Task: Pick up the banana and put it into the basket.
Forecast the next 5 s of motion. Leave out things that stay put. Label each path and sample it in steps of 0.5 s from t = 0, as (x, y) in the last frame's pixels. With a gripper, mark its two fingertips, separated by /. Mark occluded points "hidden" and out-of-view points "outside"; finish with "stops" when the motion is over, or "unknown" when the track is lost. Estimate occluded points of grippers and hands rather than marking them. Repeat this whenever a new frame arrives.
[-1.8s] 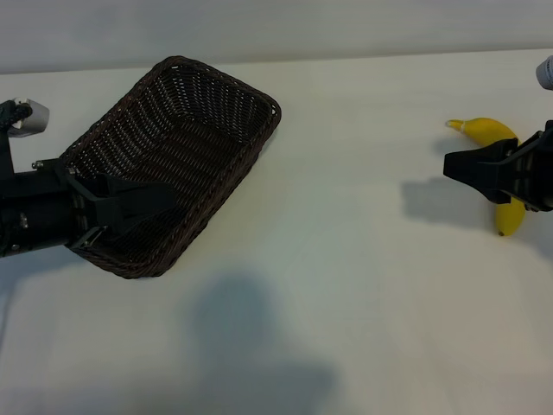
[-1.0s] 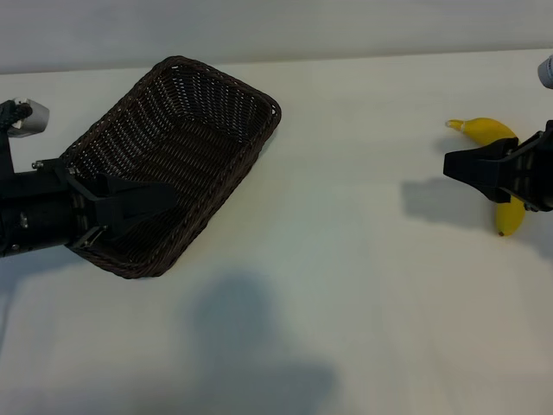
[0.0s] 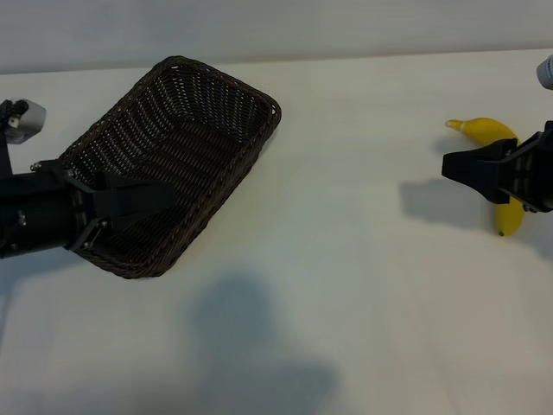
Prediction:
dark brown wicker basket: (158, 167) (158, 167) (158, 167) (158, 167) (158, 167) (158, 167) (158, 167) (158, 167) (158, 168) (162, 173) (169, 180)
robot's left gripper: (143, 200)/(168, 195) (96, 229)/(127, 220) (45, 257)/(82, 240) (47, 260)/(83, 239) (52, 260)/(86, 235) (57, 254)/(90, 228) (63, 254)/(94, 227) (62, 252)/(93, 226) (66, 263)/(97, 237) (68, 252)/(88, 235) (71, 242)/(79, 235)

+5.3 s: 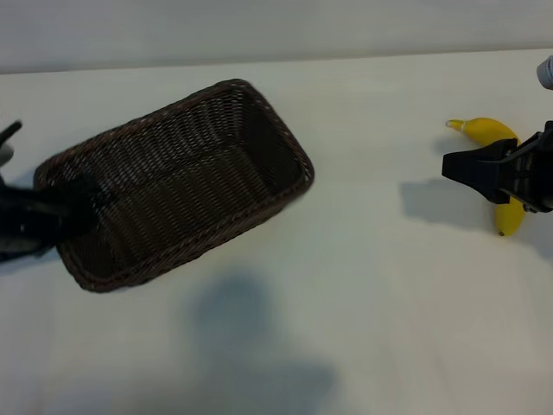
dark brown wicker basket: (174, 185) (216, 176) (255, 171) (268, 176) (267, 177) stops
robot's left gripper: (74, 230)/(82, 224) (91, 160)/(101, 156) (159, 175)/(168, 172) (168, 181)/(176, 178) (167, 182)/(176, 179) (162, 184)/(184, 176) (158, 182)/(188, 172) (139, 166)/(171, 158) (108, 162)/(143, 158) (31, 187)/(75, 188) outside/(38, 203)
robot's right gripper: (448, 166)/(474, 166) (448, 165)/(473, 165) (451, 156)/(476, 158) stops

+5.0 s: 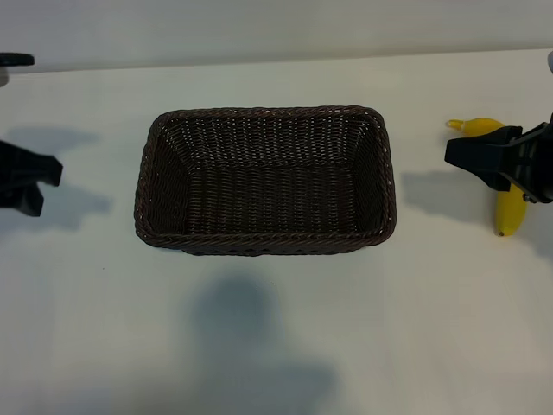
robot's left gripper: outside/(38, 203) outside/(13, 289) outside outside outside outside outside outside stops
robot's right gripper: (451, 152)/(476, 155) (451, 152)/(476, 155) (452, 155)/(477, 157) (452, 155)/(477, 157) (452, 155)/(477, 157) (452, 156)/(477, 158) (452, 156)/(477, 158) (452, 156)/(477, 158) (455, 154)/(481, 155) (497, 137)/(529, 134) (515, 128)/outside

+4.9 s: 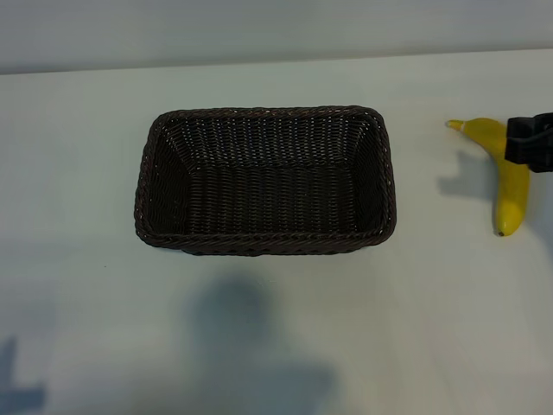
yellow banana: (504, 169) (504, 169) (504, 169) (504, 169) (504, 169) (504, 169) (505, 169) (512, 153) (521, 121) (495, 90) (385, 72)
robot's right gripper: (511, 131)/(551, 127) (500, 113)/(542, 108) (477, 108)/(514, 103) (518, 125)/outside (512, 150)/(551, 144) (496, 162)/(534, 155) (492, 175)/(528, 168) (503, 174)/(530, 167) (527, 124)/outside (486, 100)/(516, 88) (363, 69)/(388, 49)

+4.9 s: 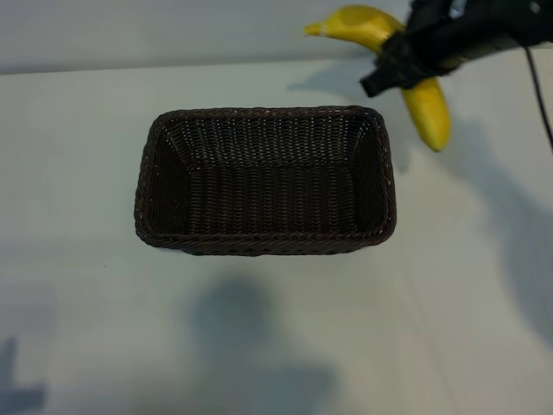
yellow banana: (397, 66) (321, 103) (305, 132) (276, 150) (280, 170) (279, 172) (280, 178) (280, 183) stops
robot's right gripper: (379, 68)/(406, 50) (307, 108)/(324, 85) (295, 139)/(307, 115) (266, 156)/(276, 130) (273, 179)/(281, 154) (272, 181)/(281, 154) (274, 180)/(284, 151) (291, 136)/(304, 103) (391, 102)/(417, 76) (486, 89)/(519, 71) (551, 100)/outside

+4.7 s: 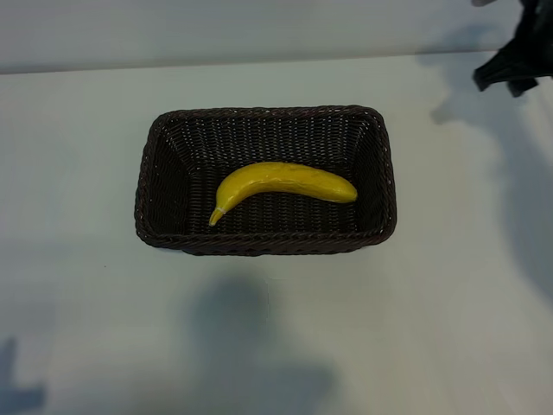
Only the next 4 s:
robot's right gripper: (514, 90)/(549, 74) outside outside outside outside outside outside stops

